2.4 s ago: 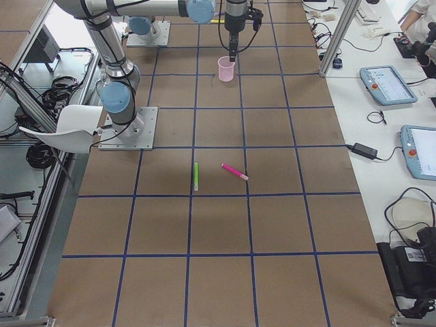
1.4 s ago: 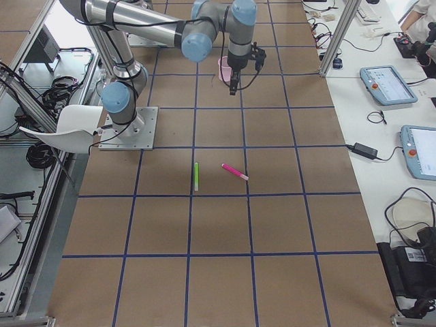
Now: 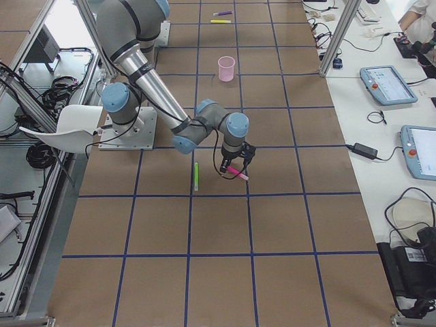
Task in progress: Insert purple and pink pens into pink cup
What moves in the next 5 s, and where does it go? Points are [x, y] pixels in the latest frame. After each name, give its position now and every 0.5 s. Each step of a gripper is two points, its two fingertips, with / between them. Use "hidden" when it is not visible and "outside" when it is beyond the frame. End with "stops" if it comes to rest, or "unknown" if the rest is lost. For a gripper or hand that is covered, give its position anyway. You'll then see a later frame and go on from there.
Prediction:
pink pen: [235, 172] [239, 162] [242, 153] [244, 131] [241, 82] [233, 49] [228, 53] [226, 57] [226, 61] [225, 65] [225, 65]
robot's left gripper: outside outside outside/[237, 1] [230, 1]/[235, 8] [228, 7]/[233, 13] [229, 11]/[231, 14] [230, 11]/[231, 13] [231, 11]/[232, 12] [236, 2]/[236, 3] outside outside
robot's right gripper: [229, 159]/[224, 170] [226, 166]/[225, 170] [228, 163]/[227, 166] [234, 127]/[233, 129] [236, 66]/[234, 69] [227, 34]/[224, 36] [220, 37]/[217, 38] [220, 40]/[217, 41] [235, 40]/[223, 46] [251, 54]/[240, 66] [254, 59]/[249, 71]

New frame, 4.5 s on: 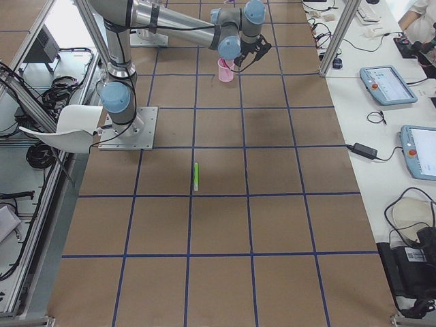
purple pen: hidden hidden hidden hidden [235, 46] [232, 53] [231, 57] [230, 61] [228, 68] stops
robot's left gripper: outside outside outside/[263, 1] [259, 17]/[261, 18] [247, 33]/[249, 34] [242, 41]/[244, 43] [241, 47]/[242, 48] [240, 50]/[242, 52] [236, 54]/[238, 56] [236, 48]/[240, 54] [240, 29]/[244, 40]
robot's right gripper: [251, 53]/[239, 64] [254, 59]/[249, 72] [250, 39]/[251, 53] [245, 43]/[247, 57] stops

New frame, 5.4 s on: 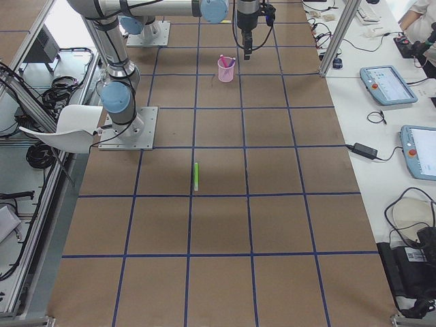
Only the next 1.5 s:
robot's left gripper: [243, 11]/[245, 21] outside/[238, 2] outside outside

